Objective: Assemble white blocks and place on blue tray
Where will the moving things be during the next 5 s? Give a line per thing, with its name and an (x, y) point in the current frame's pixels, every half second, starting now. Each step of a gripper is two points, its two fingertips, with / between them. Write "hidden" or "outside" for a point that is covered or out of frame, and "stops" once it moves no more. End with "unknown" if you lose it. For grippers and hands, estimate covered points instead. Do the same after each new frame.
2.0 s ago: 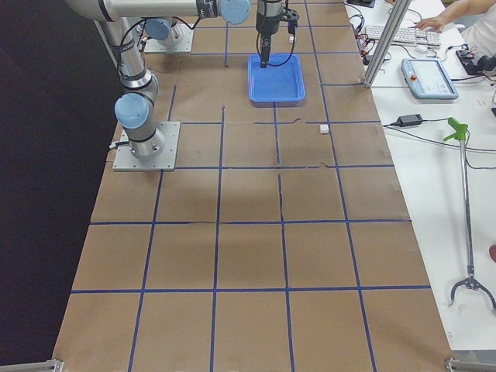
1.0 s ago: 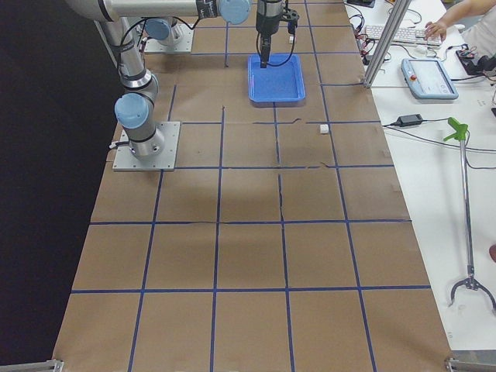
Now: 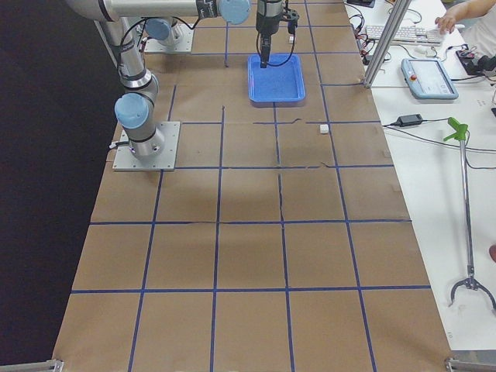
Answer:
white block: (291, 40) (291, 40) (291, 40) (291, 40) hidden hidden hidden hidden (277, 63) (275, 69) (272, 75)
right gripper: (263, 53)/(263, 67) (263, 53)/(263, 67) (264, 53)/(264, 67) (265, 55)/(268, 69) (267, 61)/(278, 76) (280, 71)/(299, 80) (300, 83)/(326, 84) (309, 99)/(334, 99) (315, 113)/(338, 113) (314, 120)/(337, 120) (314, 127)/(336, 127)
left gripper: outside outside outside (291, 22)/(294, 33) outside outside outside outside (273, 64)/(282, 62) (269, 70)/(280, 68) (266, 76)/(278, 75)

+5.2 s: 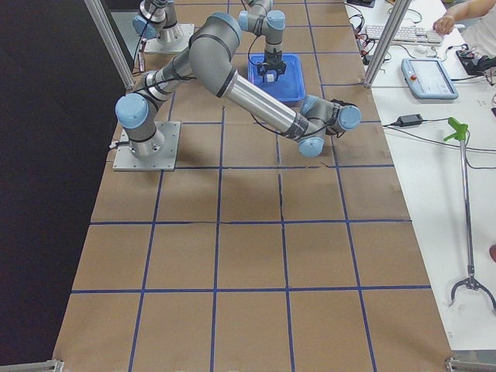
right gripper: (314, 129)/(336, 129) (318, 129)/(332, 129) (320, 128)/(329, 128) (320, 115)/(328, 115) (319, 103)/(328, 103) (296, 88)/(305, 88) (278, 77)/(286, 77) (273, 77)/(282, 77) (269, 77)/(278, 77) stops
left gripper: (264, 78)/(277, 77) (260, 65)/(279, 64) (255, 26)/(275, 23) outside outside outside outside outside outside outside outside

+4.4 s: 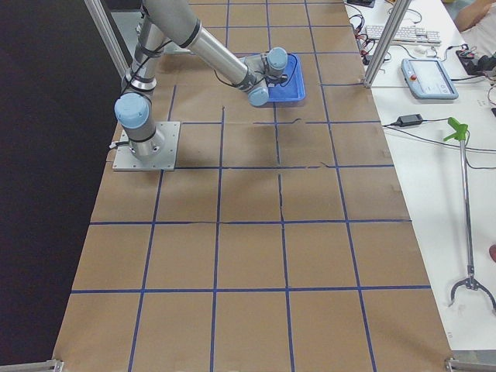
right gripper: (266, 77)/(274, 77) (266, 77)/(274, 77) (266, 78)/(274, 78) (266, 78)/(274, 78) (266, 78)/(274, 78) (264, 78)/(276, 78) (262, 77)/(279, 77) (262, 76)/(281, 77) (266, 73)/(282, 80) (270, 71)/(284, 83) (273, 67)/(283, 82)

